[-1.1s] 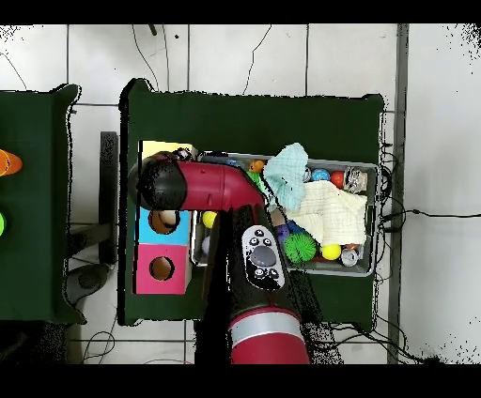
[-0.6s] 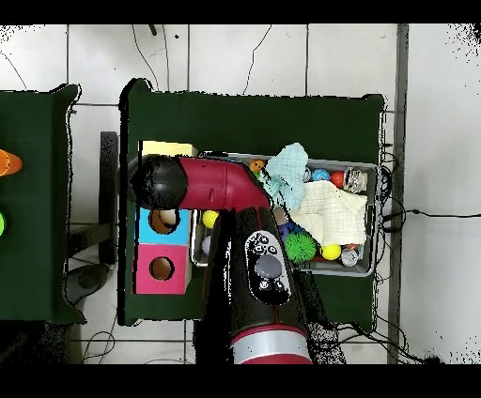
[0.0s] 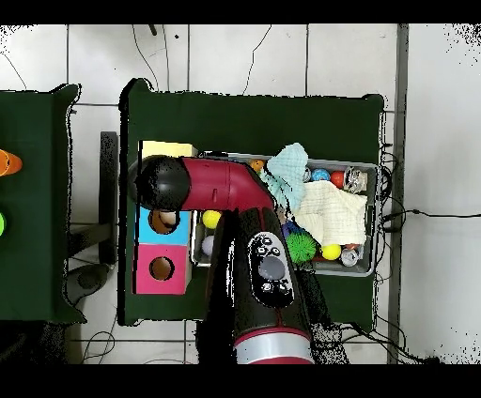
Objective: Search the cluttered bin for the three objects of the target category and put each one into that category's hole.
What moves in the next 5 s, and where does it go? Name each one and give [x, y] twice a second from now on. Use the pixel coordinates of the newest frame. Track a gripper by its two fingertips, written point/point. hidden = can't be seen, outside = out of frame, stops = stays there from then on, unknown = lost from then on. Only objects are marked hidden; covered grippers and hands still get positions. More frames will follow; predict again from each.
gripper: [174, 175]/[174, 175] [179, 181]/[179, 181] [181, 183]/[181, 183] [179, 170]/[179, 170] [172, 159]/[172, 159] [169, 160]/[169, 160] [168, 166]/[168, 166] [169, 167]/[169, 167] [172, 163]/[172, 163] [172, 161]/[172, 161] [174, 171]/[174, 171]

